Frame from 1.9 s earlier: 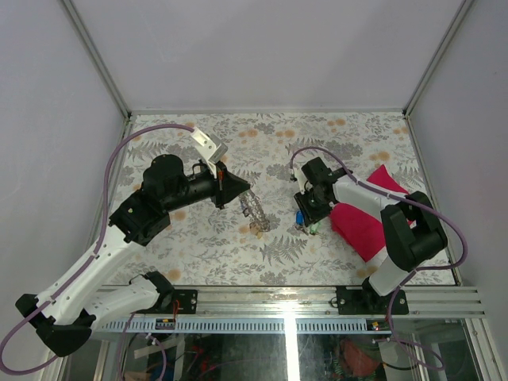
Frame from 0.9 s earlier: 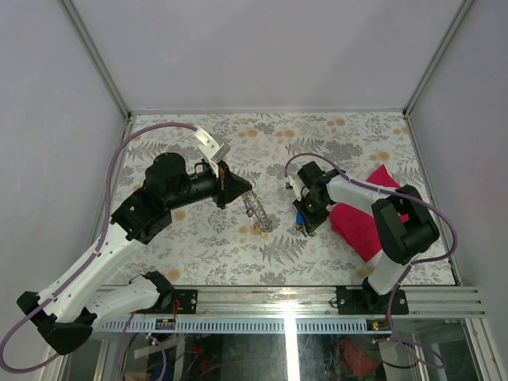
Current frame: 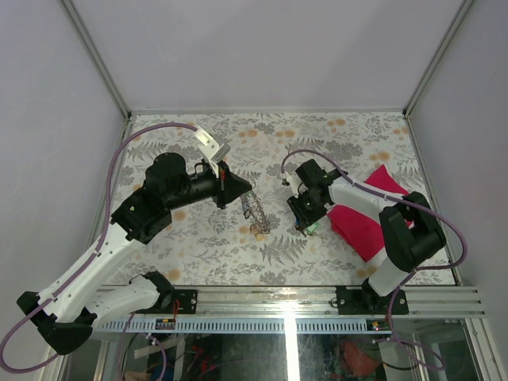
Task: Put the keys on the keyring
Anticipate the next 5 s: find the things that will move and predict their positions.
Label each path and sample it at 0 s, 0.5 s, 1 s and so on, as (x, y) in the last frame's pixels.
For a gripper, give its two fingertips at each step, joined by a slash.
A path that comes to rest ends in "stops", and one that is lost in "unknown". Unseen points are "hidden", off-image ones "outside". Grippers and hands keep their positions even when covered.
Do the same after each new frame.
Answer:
key with green tag: (311, 229) (311, 230) (308, 233) (307, 234) (316, 223) (318, 221) (318, 221) (318, 220) (318, 220) (318, 217) (316, 212)
robot's right gripper: (301, 229)/(309, 224) (303, 233)/(310, 228) (305, 231)/(307, 229) (306, 226)/(306, 226) (320, 212)/(324, 212) (318, 213)/(326, 212) (318, 216)/(324, 215) (319, 218)/(323, 218) (320, 217)/(320, 217) (321, 215)/(321, 215) (322, 207)/(322, 207)

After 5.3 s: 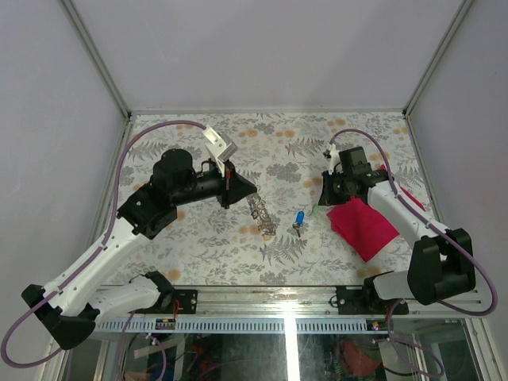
key with green tag: (315, 209) (321, 225) (321, 222) (319, 219) (318, 217) (318, 217) (318, 217) (318, 217) (317, 216) (316, 215) (311, 212)
robot's right gripper: (320, 204)/(320, 204) (325, 223)/(325, 223) (323, 219)/(323, 219) (315, 210)/(318, 209) (313, 211)/(321, 210) (311, 212)/(318, 210) (310, 214)/(317, 210) (311, 215)/(315, 212) (311, 214)/(316, 211) (311, 211)/(311, 211) (309, 211)/(309, 211)

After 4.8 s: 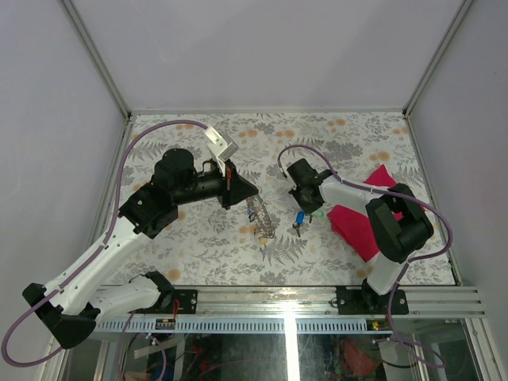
large metal keyring with clips: (260, 216) (257, 211) (256, 200) (256, 187) (256, 193) (256, 192) (251, 194) (255, 194) (258, 197) (252, 191) (254, 192)
key with green tag: (316, 214) (304, 208) (297, 204) (293, 198) (291, 190) (296, 190) (292, 191) (280, 191) (272, 184) (265, 180) (259, 177)
robot's left gripper: (259, 190)/(259, 190) (255, 185)/(255, 186) (247, 174)/(247, 175) (252, 156)/(252, 156) (257, 163)/(257, 163) (254, 166)/(254, 166) (252, 174)/(252, 174) (253, 174)/(253, 174) (255, 170)/(255, 171) stops
robot's right gripper: (310, 211)/(310, 211) (305, 201)/(305, 201) (298, 200)/(298, 200) (296, 193)/(296, 193) (294, 184)/(294, 184) (299, 182)/(299, 182) (295, 183)/(295, 183) (284, 182)/(284, 182) (274, 177)/(274, 177) (266, 177)/(266, 177) (261, 171)/(261, 171)

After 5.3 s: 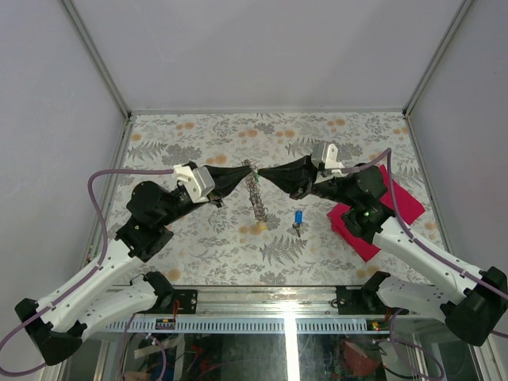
large metal keyring with clips: (255, 193) (254, 193) (256, 193) (253, 188) (252, 189) (251, 190) (249, 194) (257, 215) (259, 226) stops
key with green tag: (256, 175) (255, 173) (254, 172) (254, 172) (254, 176) (255, 179) (252, 184) (263, 205) (264, 214) (266, 216) (268, 218)
robot's left gripper: (252, 168)/(252, 168) (252, 168)/(252, 168) (251, 168)/(251, 168) (250, 168)/(251, 168) (250, 168)/(250, 168) (251, 169)/(251, 169) (247, 173)/(247, 174) (255, 195)/(255, 196) (260, 205)/(260, 205) stops
robot's right gripper: (259, 170)/(259, 170) (258, 167)/(258, 167) (258, 167)/(258, 167) (258, 165)/(258, 165) (256, 164)/(256, 164) (254, 167)/(255, 166) (268, 175)/(271, 167) (275, 197)/(277, 187) (269, 207)/(269, 197) (264, 207)/(264, 199) (262, 208)/(262, 202)

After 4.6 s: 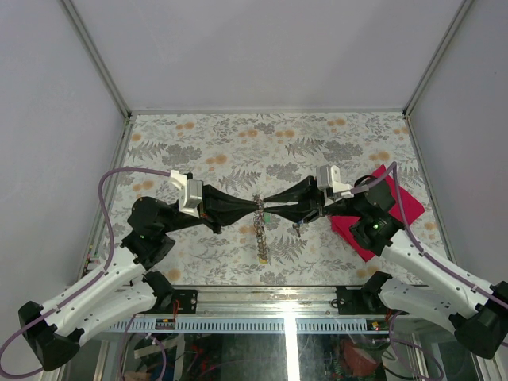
large metal keyring with clips: (260, 228) (261, 225) (260, 227) (274, 225) (280, 227) (276, 232) (269, 237) (265, 241) (267, 232) (270, 223) (270, 213)
key with green tag: (267, 217) (269, 218) (270, 220) (285, 218) (297, 221) (295, 224) (289, 227) (283, 229) (279, 220) (274, 211) (270, 195)
robot's left gripper: (260, 206)/(260, 206) (261, 205)/(261, 205) (260, 201)/(260, 207) (250, 186)/(255, 202) (259, 194)/(262, 205) (269, 204)/(270, 215) (269, 211)/(269, 222) (272, 215)/(272, 221) (273, 219)/(273, 220) (269, 206)/(269, 206) (267, 188)/(267, 188)
robot's right gripper: (264, 208)/(264, 200) (261, 208)/(261, 203) (261, 208)/(261, 208) (278, 205)/(278, 205) (289, 209)/(289, 209) (282, 219)/(282, 219) (277, 221)/(277, 221) (273, 222)/(273, 222) (273, 220)/(273, 220) (271, 211)/(276, 196) (276, 183)/(284, 176)

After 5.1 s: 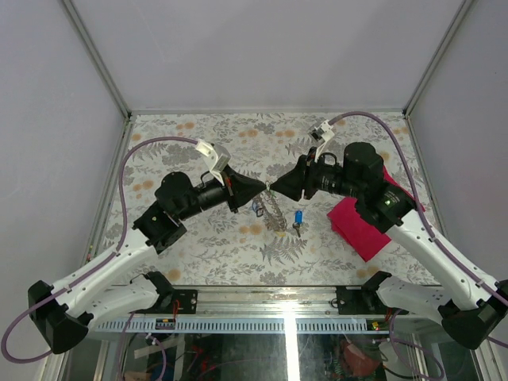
key with green tag: (269, 190) (266, 190) (267, 190) (267, 190) (268, 190) (268, 191) (271, 194) (273, 195) (274, 197) (274, 199) (272, 203)
robot's right gripper: (271, 185)/(278, 180) (268, 182)/(272, 179) (268, 181)/(270, 179) (267, 182)/(269, 180) (267, 181)/(270, 179) (268, 182)/(272, 179) (267, 184)/(269, 182) (268, 184)/(268, 184) (270, 185)/(270, 185) (269, 188)/(269, 188) (265, 195)/(265, 195)

